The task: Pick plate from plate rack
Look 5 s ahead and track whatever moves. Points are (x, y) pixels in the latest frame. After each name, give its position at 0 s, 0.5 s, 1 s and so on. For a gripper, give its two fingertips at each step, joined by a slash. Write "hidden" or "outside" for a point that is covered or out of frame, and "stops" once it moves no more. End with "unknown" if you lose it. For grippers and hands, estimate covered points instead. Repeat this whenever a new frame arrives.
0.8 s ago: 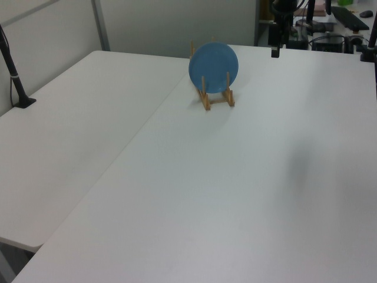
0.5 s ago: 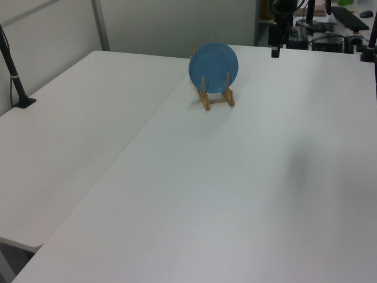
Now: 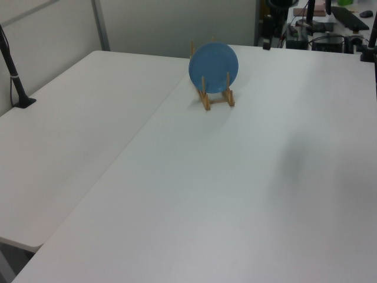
blue plate: (213, 68) (213, 68) (213, 68) (213, 68) (212, 64) (213, 37) (235, 65) (264, 106) (287, 137) (289, 143) (289, 143)
gripper: (277, 37)/(267, 49) (256, 20)/(243, 29) (242, 38)/(234, 45) (237, 48)/(231, 55) (231, 49)/(230, 50) (232, 20)/(231, 21) (239, 48)/(238, 49) (270, 85)/(270, 86) (277, 127)/(279, 128) (265, 88)/(267, 100) (274, 36)/(267, 49)

